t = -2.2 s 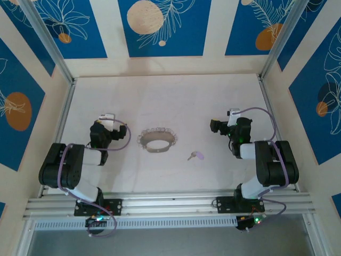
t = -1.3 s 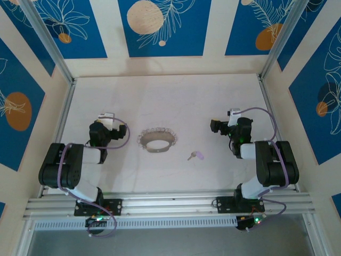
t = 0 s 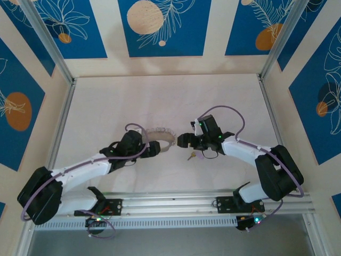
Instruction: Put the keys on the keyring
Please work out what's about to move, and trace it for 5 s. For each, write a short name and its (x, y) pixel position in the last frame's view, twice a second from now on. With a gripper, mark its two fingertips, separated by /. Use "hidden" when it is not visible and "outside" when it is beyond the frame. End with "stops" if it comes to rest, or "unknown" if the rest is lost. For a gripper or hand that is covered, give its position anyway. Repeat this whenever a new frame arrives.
metal keyring plate with small rings: (157, 140) (157, 139) (157, 139) (157, 138) (159, 134) (162, 130) stops
robot's left gripper: (142, 149)/(158, 146) (146, 149)/(162, 146) (146, 148)/(161, 144) (146, 148)/(160, 142) (147, 148)/(161, 142) (146, 127)/(159, 123) (143, 128)/(157, 125) (145, 129)/(158, 125) stops
robot's right gripper: (178, 142)/(189, 144) (174, 145)/(185, 148) (169, 140)/(179, 144) (165, 134)/(174, 138) (169, 129)/(179, 133) (166, 140)/(176, 141) (172, 139)/(181, 141) (171, 136)/(177, 137) (172, 134)/(177, 135) stops

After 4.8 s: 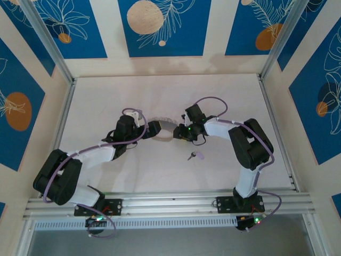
robot's left gripper: (146, 128)/(159, 125) (146, 128)/(159, 125) (146, 128)/(159, 124) (145, 128)/(159, 124) (139, 125)/(153, 121) (138, 125)/(152, 121) (138, 125)/(152, 121) (138, 125)/(152, 121) (138, 125)/(152, 121) (138, 125)/(152, 121) (138, 122)/(152, 118)
robot's right gripper: (175, 136)/(180, 137) (173, 133)/(177, 134) (173, 135)/(178, 136) (172, 135)/(176, 134) (170, 140)/(175, 137) (173, 137)/(177, 134) (172, 134)/(175, 133) (173, 135)/(176, 134) (174, 136)/(177, 135) (175, 135)/(175, 135) (175, 129)/(175, 129)

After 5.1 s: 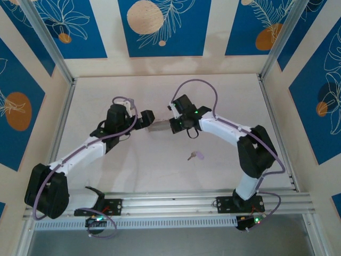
metal keyring plate with small rings: (161, 125) (177, 122) (176, 117) (176, 112) (173, 113) (172, 114) (172, 116) (176, 115) (177, 114) stops
robot's left gripper: (138, 119)/(152, 114) (142, 108)/(155, 105) (155, 96)/(162, 96) (164, 92)/(165, 93) (166, 95)/(167, 95) (168, 100)/(169, 100) (170, 101)/(171, 101) (173, 100)/(173, 100) stops
robot's right gripper: (174, 125)/(174, 125) (177, 104)/(177, 104) (180, 99)/(180, 99) (176, 99)/(176, 99) (172, 99)/(172, 99) (171, 99)/(171, 99) (171, 100)/(171, 100) (174, 100)/(174, 100) stops

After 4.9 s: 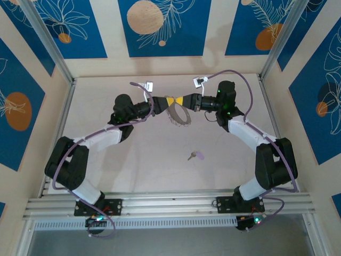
metal keyring plate with small rings: (178, 111) (179, 113) (181, 113) (181, 106) stops
robot's left gripper: (173, 100)/(174, 100) (174, 100)/(174, 100) (175, 99)/(175, 99) (179, 84)/(179, 84) (179, 85)/(179, 85) (179, 85)/(179, 85) (179, 84)/(179, 84) (179, 85)/(179, 85) (178, 84)/(178, 84) (178, 84)/(178, 84) (171, 83)/(170, 86)
robot's right gripper: (176, 100)/(176, 100) (176, 100)/(176, 100) (187, 94)/(188, 93) (189, 92)/(190, 90) (189, 91)/(190, 89) (183, 88)/(184, 86) (184, 87)/(185, 85) (184, 87)/(185, 85) (181, 87)/(182, 86) (182, 86)/(182, 86) (186, 86)/(186, 86)

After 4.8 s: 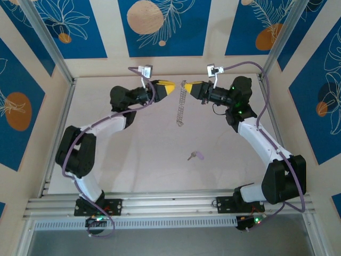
metal keyring plate with small rings: (182, 103) (180, 104) (178, 105) (176, 105) (177, 105) (178, 106) (178, 108) (179, 111) (169, 124) (169, 128) (168, 129)
robot's left gripper: (174, 84)/(173, 86) (171, 84)/(171, 85) (176, 86)/(176, 88) (177, 86)/(177, 87) (178, 87)/(178, 88) (178, 87)/(178, 88) (178, 87)/(178, 87) (177, 94)/(177, 94) (169, 107)/(169, 107) (165, 113)/(165, 113) (165, 114)/(165, 114)
robot's right gripper: (185, 85)/(185, 85) (186, 85)/(186, 85) (181, 87)/(181, 86) (179, 88)/(179, 87) (180, 87)/(180, 87) (180, 87)/(180, 87) (180, 87)/(180, 87) (190, 93)/(192, 92) (201, 125)/(207, 129) (199, 145)/(206, 149) (192, 146)/(199, 149)

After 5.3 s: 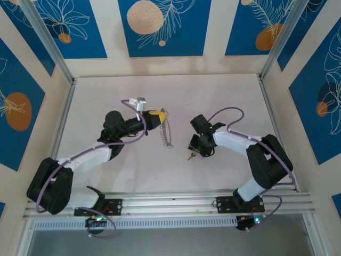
robot's right gripper: (192, 149)/(198, 152) (194, 151)/(199, 153) (195, 151)/(197, 152) (193, 150)/(199, 152) (192, 149)/(198, 151) (195, 150)/(195, 150) (195, 146)/(196, 146) (193, 156)/(200, 159) (194, 151)/(200, 154) (192, 144)/(199, 147) (192, 150)/(198, 152)

